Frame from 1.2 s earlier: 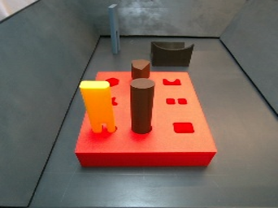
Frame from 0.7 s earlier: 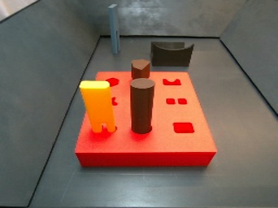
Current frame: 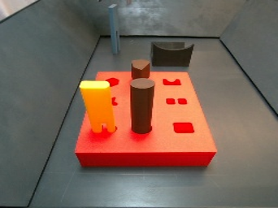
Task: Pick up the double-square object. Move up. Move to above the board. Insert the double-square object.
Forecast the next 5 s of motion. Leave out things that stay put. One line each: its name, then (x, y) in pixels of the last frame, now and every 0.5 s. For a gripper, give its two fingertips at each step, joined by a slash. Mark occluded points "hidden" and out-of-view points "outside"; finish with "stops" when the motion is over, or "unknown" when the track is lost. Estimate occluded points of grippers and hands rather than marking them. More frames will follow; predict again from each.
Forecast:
blue double-square peg: (114, 29) (114, 29) (113, 29) (112, 29) (112, 23) (111, 16) (114, 3) hidden hidden (118, 0) (124, 0)
gripper: (128, 3)/(103, 1) (125, 16)/(101, 14) (118, 17)/(108, 16) (119, 17)/(108, 16) (118, 16)/(107, 15) (118, 1)/(107, 0) outside outside outside outside outside

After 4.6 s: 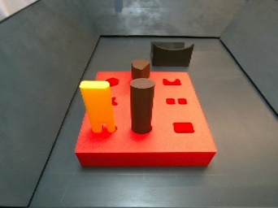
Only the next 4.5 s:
blue double-square peg: (118, 0) (126, 0) (135, 3) (151, 12) (168, 27) (169, 38) (177, 51) (182, 57) (185, 61) (187, 64)
gripper: outside outside outside outside outside (185, 15)/(166, 11) (190, 35)/(175, 28) (197, 49)/(186, 41) (196, 51)/(189, 43) (192, 53)/(186, 44)

